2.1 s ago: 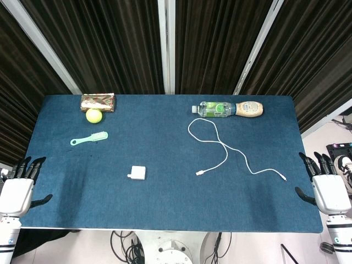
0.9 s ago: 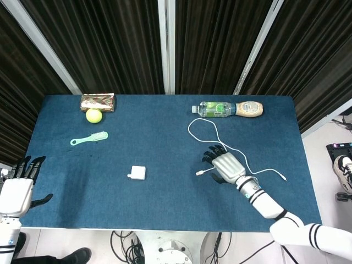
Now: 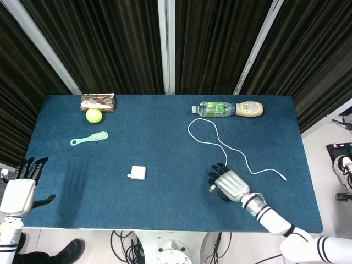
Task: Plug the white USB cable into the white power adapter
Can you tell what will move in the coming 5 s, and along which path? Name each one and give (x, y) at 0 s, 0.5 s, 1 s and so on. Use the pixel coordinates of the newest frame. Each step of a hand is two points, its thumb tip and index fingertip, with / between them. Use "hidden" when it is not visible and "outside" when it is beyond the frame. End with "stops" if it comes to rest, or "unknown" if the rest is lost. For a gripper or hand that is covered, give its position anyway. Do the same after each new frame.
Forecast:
white USB cable: (228, 148) (228, 148) (228, 148) (228, 148) (228, 148) (229, 147) (231, 145) (235, 145) stops
left robot hand: (55, 195)/(48, 158) (56, 196)/(48, 158) (56, 196)/(47, 158) (55, 196)/(47, 158) (55, 195)/(47, 157) (73, 188)/(75, 150) (115, 185)/(134, 154) (131, 184)/(146, 162) (132, 183)/(145, 164) (134, 182)/(145, 165) (138, 179)/(145, 161)
right robot hand: (217, 192)/(210, 183) (222, 189)/(211, 179) (216, 189)/(206, 182) (216, 189)/(207, 182) (215, 186)/(206, 180) (218, 175)/(213, 169) (226, 163)/(222, 156) (237, 158)/(233, 151) (239, 159)/(235, 152) (240, 160)/(236, 153) (235, 161)/(231, 154)

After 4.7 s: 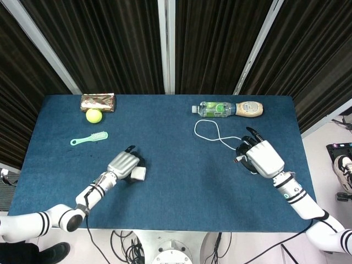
white USB cable: (237, 147) (233, 146) (228, 145) (224, 144) stops
white power adapter: (138, 173) (141, 170) (143, 163) (145, 157) (151, 157) (154, 157) (157, 158) stops
left robot hand: (135, 181)/(145, 165) (140, 178)/(145, 159) (142, 172)/(145, 150) (144, 167)/(146, 144) (149, 168)/(153, 144) (152, 169)/(157, 145) (155, 169)/(160, 145) stops
right robot hand: (240, 161)/(237, 153) (231, 161)/(228, 155) (202, 159)/(198, 152) (177, 157)/(174, 150) (172, 155)/(169, 148) (170, 156)/(167, 148) stops

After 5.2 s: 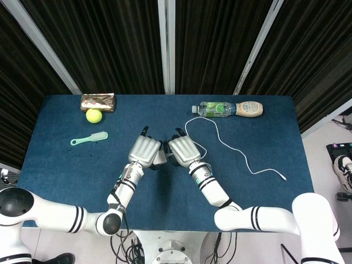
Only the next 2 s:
white power adapter: (158, 158) (157, 157) (157, 158) (157, 158) (147, 158)
left robot hand: (157, 169)/(162, 144) (156, 168)/(160, 144) (156, 169)/(160, 144) (156, 170)/(161, 145) (144, 168)/(151, 144)
right robot hand: (168, 158)/(166, 150) (173, 158)/(169, 149) (173, 158)/(170, 150) (173, 158)/(169, 150) (194, 155)/(187, 130)

